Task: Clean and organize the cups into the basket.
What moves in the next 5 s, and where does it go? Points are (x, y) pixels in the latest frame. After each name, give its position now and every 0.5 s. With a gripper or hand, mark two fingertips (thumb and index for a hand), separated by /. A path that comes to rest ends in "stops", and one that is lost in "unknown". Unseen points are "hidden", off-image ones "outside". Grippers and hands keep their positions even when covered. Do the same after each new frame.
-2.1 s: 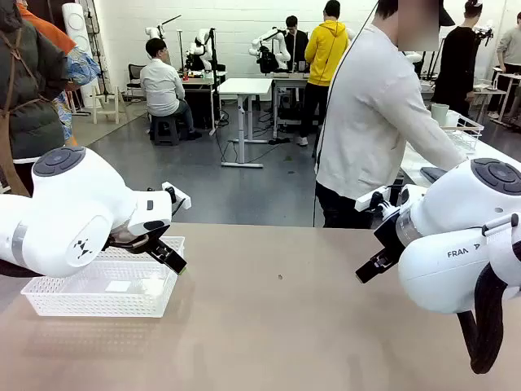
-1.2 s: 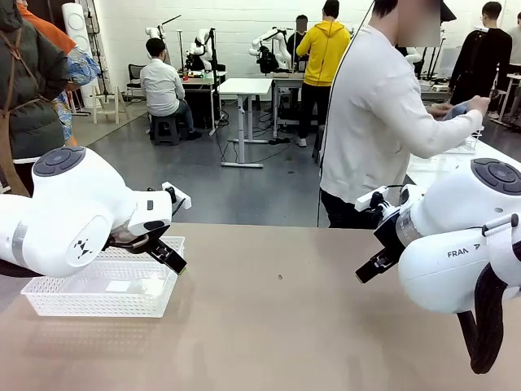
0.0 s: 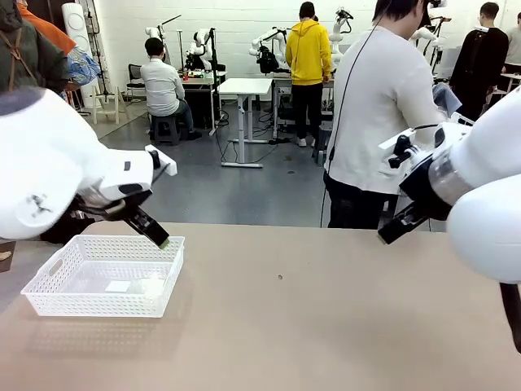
brown cup: hidden hidden hidden (428, 105) (428, 110) (429, 108) (430, 113) (438, 115) (454, 112) (456, 115) (458, 116)
blue cloth: (443, 101) (442, 104) (442, 111) (446, 130) (443, 130) (447, 130) (451, 128) (454, 126) (454, 124) (451, 126) (453, 131)
hand on the left: outside outside (454, 105)/(461, 109) (445, 115)/(451, 117) (440, 115)/(447, 117) (443, 115)/(451, 117) (449, 116)/(458, 119) (454, 117)/(464, 120) (458, 119)/(468, 122) stops
hand on the right: outside outside (446, 93)/(461, 89) outside (436, 106)/(443, 110) (439, 105)/(446, 109) (434, 106)/(440, 111) (436, 107)/(445, 109) (449, 106)/(464, 100) (450, 107)/(465, 102) (448, 105)/(461, 99)
robot's left gripper: (165, 246)/(139, 226) (135, 231)/(109, 204) (134, 232)/(108, 205) (119, 216)/(104, 217) (69, 179)/(64, 210) (7, 177)/(3, 212) outside stops
robot's right gripper: (412, 215)/(381, 238) (438, 243)/(407, 273) (438, 244)/(407, 272) (452, 248)/(448, 248) outside outside outside stops

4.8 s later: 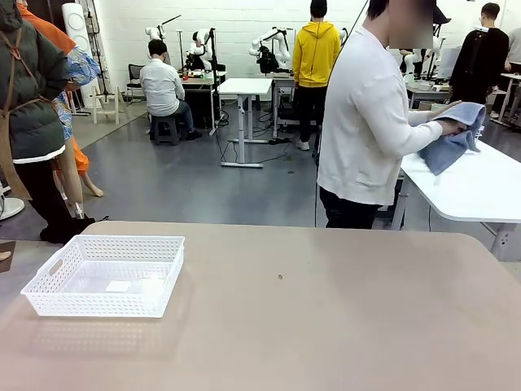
brown cup: (456, 119) (461, 112) (464, 115) (458, 123) (444, 179) (407, 265) (401, 292) stops
blue cloth: (453, 136) (452, 124) (455, 150) (457, 174) (457, 178) (457, 178) (457, 178) (457, 178) (458, 179) (452, 145) (447, 125)
hand on the left: (457, 121)/(466, 126) (456, 120)/(466, 123) (461, 143)/(471, 150) (466, 137)/(466, 146) (445, 188)/(445, 199) (393, 255)/(391, 287) (378, 277)/(368, 309) (449, 196)/(450, 213) (471, 171)/(477, 178) (466, 145)/(473, 149) (454, 125)/(463, 126)
hand on the right: (448, 108)/(461, 102) (448, 101)/(461, 96) (456, 99)/(463, 105) (451, 107)/(461, 115) (470, 147)/(484, 147) (469, 163)/(480, 160) (467, 165)/(479, 160) (446, 163)/(456, 160) outside (444, 116)/(453, 114) outside
robot's left gripper: outside outside outside outside outside outside outside outside (16, 219)/outside (27, 250)/outside (27, 250)/outside

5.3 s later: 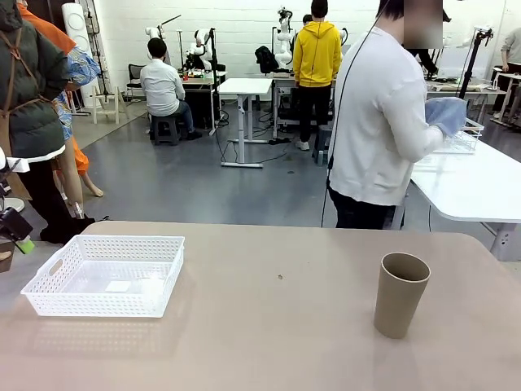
brown cup: hidden hidden hidden (432, 93) (422, 110) (430, 109) (425, 108) (424, 109) (426, 109) (427, 109) hidden
blue cloth: (444, 116) (448, 120) (457, 116) (458, 119) (448, 135) (448, 133) (444, 133) (449, 131) (444, 131) (441, 129) (442, 126)
hand on the right: outside outside outside (439, 89)/(441, 78) (440, 113)/(454, 113) (434, 107)/(442, 111) (438, 108)/(446, 111) (436, 109)/(445, 110) (433, 107)/(442, 108) (433, 105)/(442, 107) outside
robot's left gripper: (27, 250)/outside (28, 250)/outside (28, 249)/outside (28, 249)/outside (27, 249)/outside (27, 257)/outside (36, 257)/(2, 250) (47, 244)/(11, 241) (60, 249)/(24, 248) (65, 249)/(29, 248) (66, 252)/(30, 250)
robot's right gripper: outside (485, 272)/(505, 306) (453, 281)/(471, 315) (443, 285)/(458, 317) (443, 285)/(458, 317) (436, 293)/(452, 327) (432, 293)/(445, 327) (424, 300)/(437, 336) (416, 306)/(431, 341) (413, 304)/(428, 339) (406, 285)/(416, 318)

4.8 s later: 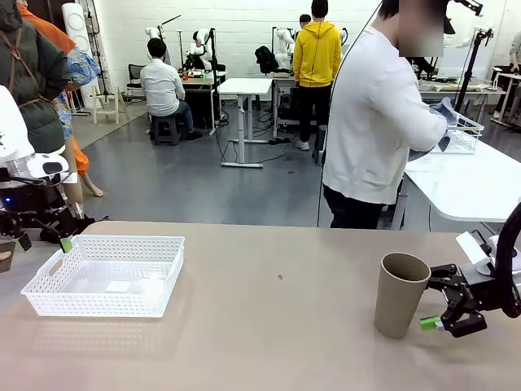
white plastic basket: (107, 277) (107, 277) (107, 277) (107, 277) (107, 277) (107, 277) (108, 277) (113, 278) (113, 280) (113, 280) (132, 283)
brown cup: (401, 295) (400, 294) (400, 294) (399, 294) (399, 294) (398, 293) (396, 290) (397, 289) (398, 290) (398, 292) (417, 267)
brown cup: hidden (452, 110) (454, 112) (456, 113) (455, 114) (456, 114) (457, 116) (460, 121) (463, 117) (464, 112) (466, 108)
blue cloth: (436, 128) (453, 123) (461, 123) (460, 124) (464, 131) (463, 133) (463, 135) (455, 140) (457, 135) (462, 127) (454, 128)
hand on the left: (440, 113)/(448, 114) (447, 116)/(457, 115) (452, 117)/(462, 117) (454, 118)/(464, 119) (453, 121)/(463, 122) (453, 121)/(463, 123) (452, 123)/(463, 126) (450, 129)/(461, 133) (451, 127)/(462, 130) (450, 125)/(462, 125) (447, 125)/(458, 125)
hand on the right: outside (445, 100)/(455, 96) (446, 103)/(457, 99) (446, 109)/(459, 102) (446, 110)/(457, 100) (446, 110)/(457, 100) (448, 112)/(459, 103) (450, 116)/(462, 110) (449, 114)/(461, 108) (445, 111)/(457, 104) (444, 112)/(456, 103)
robot's left gripper: (66, 250)/(30, 249) (64, 255)/(28, 252) (63, 257)/(27, 254) (65, 263)/(30, 260) (70, 265)/(36, 262) (68, 268)/(45, 266) (61, 269)/(54, 269) (60, 268)/(54, 268) (60, 268)/(55, 268) (60, 268)/(55, 268) (75, 271)/(69, 271)
robot's right gripper: (410, 292)/(421, 326) (396, 287)/(407, 319) (386, 292)/(398, 324) (380, 293)/(393, 325) (379, 293)/(393, 326) (377, 302)/(384, 319) (376, 297)/(383, 314) (376, 291)/(387, 319) (377, 303)/(379, 308) (378, 294)/(389, 322) (393, 272)/(403, 301)

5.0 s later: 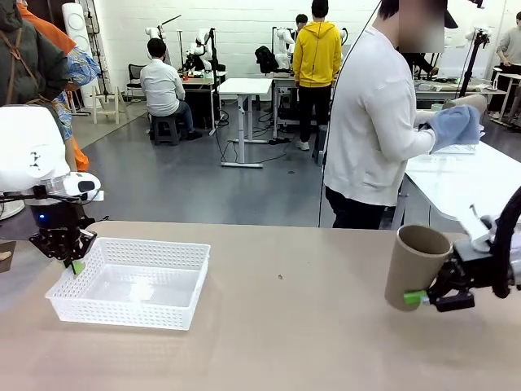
white plastic basket: (132, 283) (164, 283) (196, 285) (225, 285) (249, 285) (259, 288) stops
brown cup: (417, 267) (436, 232) (444, 211) (446, 207) (445, 208) (440, 203) (398, 188) (315, 205) (290, 231) (289, 238) (285, 257)
brown cup: (466, 108) (440, 116) (431, 110) (425, 112) hidden hidden hidden hidden hidden hidden hidden
blue cloth: (454, 128) (455, 129) (450, 134) (447, 136) (445, 136) (451, 133) (454, 133) (460, 138) (457, 135) (453, 134) hidden
hand on the right: (444, 112)/(456, 103) (436, 109)/(445, 111) (444, 109)/(451, 112) (431, 108)/(439, 112) outside outside outside outside outside outside outside
robot's left gripper: (75, 271)/(69, 271) (105, 273)/(99, 273) (137, 278)/(131, 278) (166, 271)/(160, 271) (196, 274)/(190, 274) stops
robot's right gripper: (393, 272)/(403, 301) (411, 238)/(420, 264) (419, 217)/(427, 241) (421, 214)/(428, 238) (420, 214)/(428, 238) (420, 215)/(428, 238) (384, 188)/(390, 214) (318, 224)/(321, 245) (299, 238)/(304, 257) (297, 242)/(301, 263) (292, 262)/(296, 284)

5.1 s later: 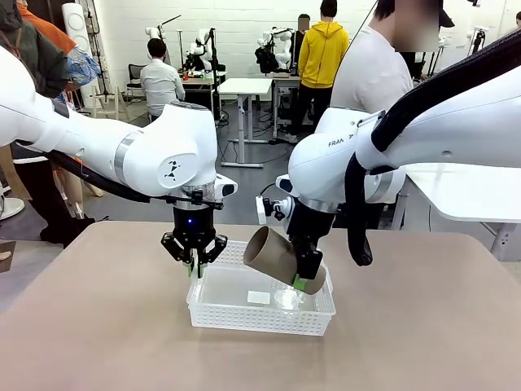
brown cup: (284, 261) (283, 272) (284, 281) (284, 296) stops
brown cup: hidden hidden hidden hidden hidden hidden hidden hidden (450, 159) (414, 257) (424, 288)
hand on the left: outside outside outside outside outside outside outside outside (451, 166)/(449, 178) (396, 247)/(398, 281) (403, 282)/(401, 319)
hand on the right: outside outside outside outside outside (454, 112)/(466, 109) (453, 117)/(463, 117) (451, 122)/(460, 125) (451, 131)/(459, 136) (455, 158)/(466, 155) (456, 160)/(466, 158)
robot's right gripper: (292, 265)/(296, 287) (288, 279)/(295, 300) (290, 281)/(298, 305) (291, 284)/(301, 308) (295, 260)/(303, 285) (369, 200)/(374, 230) (460, 226)/(471, 260) (487, 246)/(500, 278) stops

